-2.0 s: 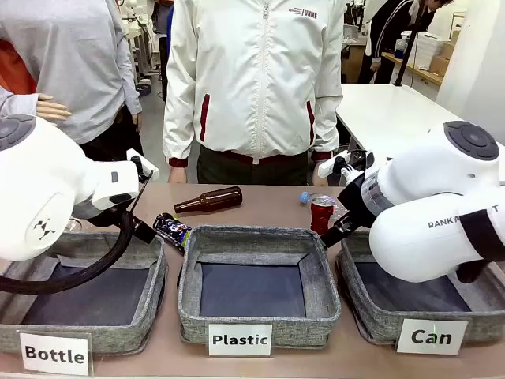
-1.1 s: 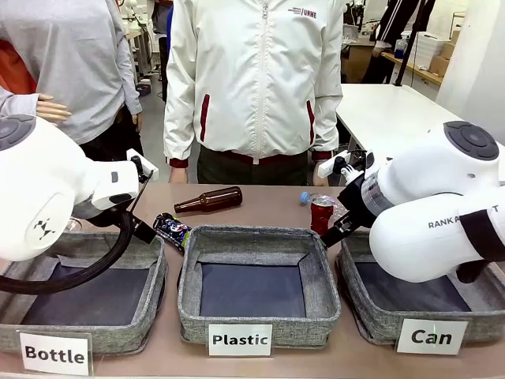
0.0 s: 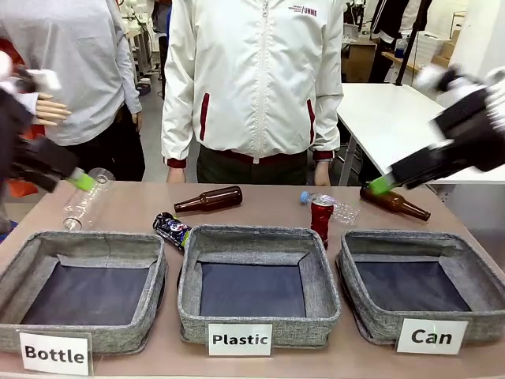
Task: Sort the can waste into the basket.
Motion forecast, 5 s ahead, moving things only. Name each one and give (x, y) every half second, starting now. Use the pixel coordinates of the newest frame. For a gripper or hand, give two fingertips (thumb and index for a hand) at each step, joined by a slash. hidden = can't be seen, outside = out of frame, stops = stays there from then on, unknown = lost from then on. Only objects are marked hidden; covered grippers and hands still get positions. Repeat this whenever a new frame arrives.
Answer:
large clear plastic bottle: (88, 200) (88, 200) (88, 200) (88, 200) (88, 200) (154, 166) (202, 166) (223, 213) (241, 272) (247, 300) (248, 301)
hand on the left: (184, 189)/(177, 196) (181, 189)/(173, 196) (200, 175)/(192, 181) (134, 180)/(90, 178) (108, 201)/(64, 198) (155, 156)/(129, 167) (195, 145)/(175, 166) (221, 183)/(190, 206) (232, 179)/(205, 205) (222, 175)/(207, 194) (203, 188)/(196, 194)
robot's left gripper: (93, 190)/(60, 189) outside outside outside stops
robot's right gripper: (401, 185)/(372, 187) outside outside outside outside (426, 197)/(403, 204) (423, 202)/(401, 209) (372, 180)/(362, 195) (368, 196)/(370, 211) (442, 215)/(450, 233) (389, 198)/(390, 216)

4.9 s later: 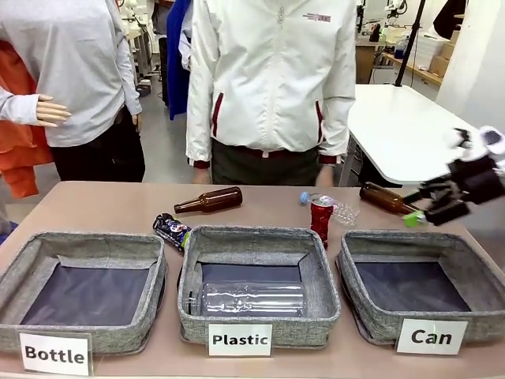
small plastic bottle with blue cap: (331, 208) (331, 208) (331, 208) (331, 208) (331, 208) (326, 209) (302, 213) (277, 217) (257, 230) (253, 265) (250, 269)
hand on the left: (208, 186)/(201, 193) (189, 191)/(181, 197) (188, 190)/(180, 197) (187, 190)/(179, 197) (189, 189)/(182, 197) (193, 188)/(186, 195) (193, 187)/(187, 193) (194, 185)/(188, 191) (196, 184)/(189, 188) (200, 183)/(192, 186) (202, 187)/(195, 193)
hand on the right: (317, 186)/(324, 193) (296, 183)/(303, 189) (292, 182)/(299, 188) (293, 173)/(300, 178) (304, 185)/(330, 195) (311, 200)/(352, 214) (291, 205)/(307, 216) (270, 209)/(262, 217) (251, 212)/(225, 219) (244, 200)/(227, 211) (265, 172)/(259, 181)
robot's right gripper: (404, 204)/(405, 221) (363, 192)/(364, 209) (354, 200)/(357, 217) (338, 209)/(341, 224) (341, 207)/(345, 222) (462, 207)/(458, 220) outside (481, 180)/(470, 189) (404, 163)/(399, 175) (480, 180)/(474, 192) (437, 188)/(437, 202)

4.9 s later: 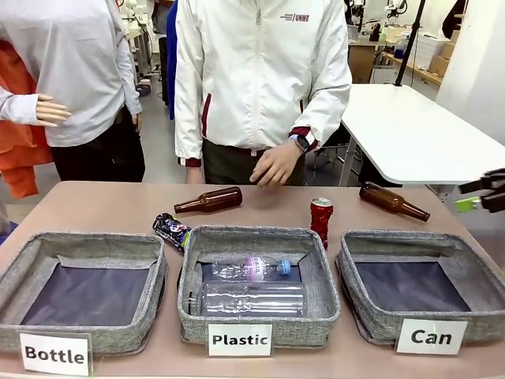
crushed red can: (320, 223) (320, 223) (320, 223) (320, 223) (320, 223) (320, 223) (320, 223) (320, 223) (319, 223) (322, 215) (365, 204)
brown glass bottle: (210, 201) (210, 201) (210, 201) (210, 201) (210, 201) (210, 201) (210, 201) (211, 201) (213, 199) (229, 176) (232, 156)
hand on the left: (203, 186)/(196, 193) (198, 189)/(191, 195) (195, 190)/(188, 197) (191, 190)/(184, 197) (191, 191)/(183, 197) (194, 190)/(187, 197) (202, 190)/(198, 200) (217, 191)/(219, 208) (226, 188)/(228, 212) (238, 162)/(236, 192) (240, 142)/(238, 172)
hand on the right: (260, 171)/(252, 180) (287, 180)/(289, 187) (295, 184)/(301, 191) (291, 186)/(298, 193) (292, 187)/(299, 193) (295, 187)/(303, 194) (300, 188)/(307, 194) (305, 188)/(311, 194) stops
robot's right gripper: (457, 191)/(455, 205) (375, 183)/(383, 197) (357, 188)/(367, 201) (343, 209)/(354, 221) (326, 214)/(336, 227) (319, 212)/(329, 226) (312, 218)/(324, 230) (308, 223)/(316, 230) (310, 224)/(317, 230) (311, 223)/(317, 228) (341, 178)/(347, 184)

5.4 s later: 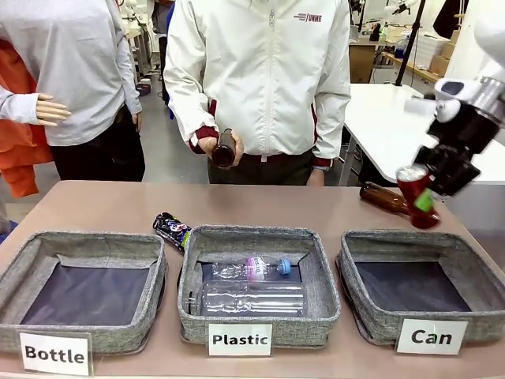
crushed red can: (418, 197) (442, 231) (444, 238) (434, 241) (413, 274) stops
brown glass bottle: (224, 150) (159, 200) (90, 270) (95, 293) stops
hand on the left: (234, 135)/(235, 164) (156, 197)/(155, 212) (103, 267)/(62, 267) (116, 296)/(60, 296) (114, 240)/(81, 242) (180, 188)/(170, 194) (184, 194)/(177, 202) (182, 198)/(175, 205) (183, 198)/(176, 205) (185, 197)/(178, 205) (193, 192)/(185, 199)
hand on the right: (308, 189)/(314, 196) (306, 188)/(312, 194) (304, 183)/(310, 189) (300, 182)/(307, 186) (297, 185)/(304, 191) (288, 191)/(295, 197) (286, 191)/(294, 198) (287, 189)/(295, 195) (287, 187)/(296, 192) (332, 193)/(350, 195) (371, 198)/(397, 200)
robot's left gripper: outside outside outside outside outside outside outside outside outside outside (142, 193)/(120, 206)
robot's right gripper: (407, 200)/(418, 208) (438, 238)/(443, 250) (440, 240)/(444, 251) (433, 231)/(438, 244) (421, 222)/(429, 240) (391, 194)/(398, 191) (398, 162)/(417, 139) (393, 163)/(412, 140) stops

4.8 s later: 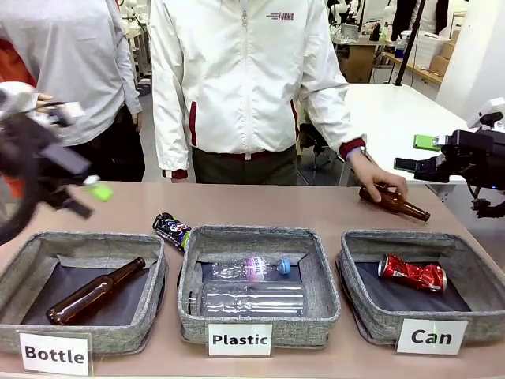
brown glass bottle: (394, 202) (375, 196) (286, 151) (252, 156) (169, 192) (68, 254) (65, 283) stops
hand on the left: (186, 197)/(179, 204) (203, 185)/(195, 193) (263, 135)/(268, 163) (247, 161)/(257, 151) (192, 173)/(152, 194) (101, 235)/(53, 246) (111, 247)/(81, 261) (165, 174)/(147, 182) (181, 177)/(172, 182) (183, 181)/(177, 186) (179, 184)/(173, 189)
hand on the right: (377, 200)/(404, 199) (362, 194)/(387, 201) (297, 144)/(293, 165) (287, 160)/(286, 171) (318, 184)/(324, 186) outside outside (312, 182)/(317, 187) (304, 183)/(309, 187) (297, 183)/(303, 188) (296, 183)/(301, 188)
robot's left gripper: (102, 201)/(86, 218) (146, 192)/(125, 205) (142, 172)/(117, 184) (124, 158)/(107, 174) outside outside outside outside (26, 147)/(10, 168) (129, 186)/(103, 188) (180, 202)/(154, 196)

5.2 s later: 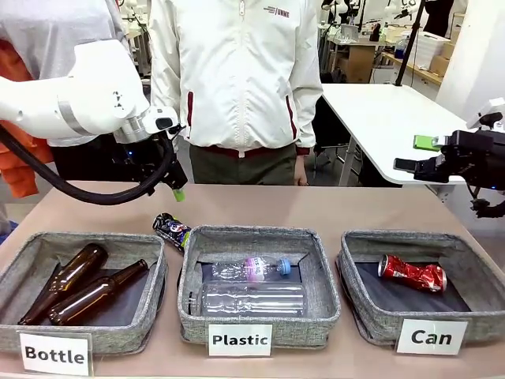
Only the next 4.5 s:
crushed dark purple can: (175, 233) (175, 233) (175, 233) (175, 233) (175, 233) (176, 233) (177, 233) (174, 221) (170, 206) (130, 191)
hand on the left: (179, 184)/(173, 189) (182, 184)/(176, 189) (190, 182)/(184, 186) (205, 183)/(198, 188) (217, 182)/(210, 185) (210, 183)/(203, 187) (203, 183)/(196, 188) (199, 184)/(193, 190) (197, 185)/(190, 191) (197, 187)/(190, 194)
hand on the right: (296, 183)/(301, 188) (300, 183)/(305, 188) (310, 185)/(316, 190) (325, 187)/(331, 193) (334, 189)/(339, 195) (326, 189)/(331, 195) (317, 189)/(323, 195) (314, 189)/(320, 195) stops
robot's left gripper: (182, 201)/(155, 195) (185, 203)/(159, 196) (178, 212)/(178, 192) (154, 226)/(181, 208) (156, 234)/(183, 216) (160, 248)/(185, 229) (172, 253)/(184, 242) (179, 244)/(182, 241) (177, 237)/(181, 234) (146, 203)/(149, 199)

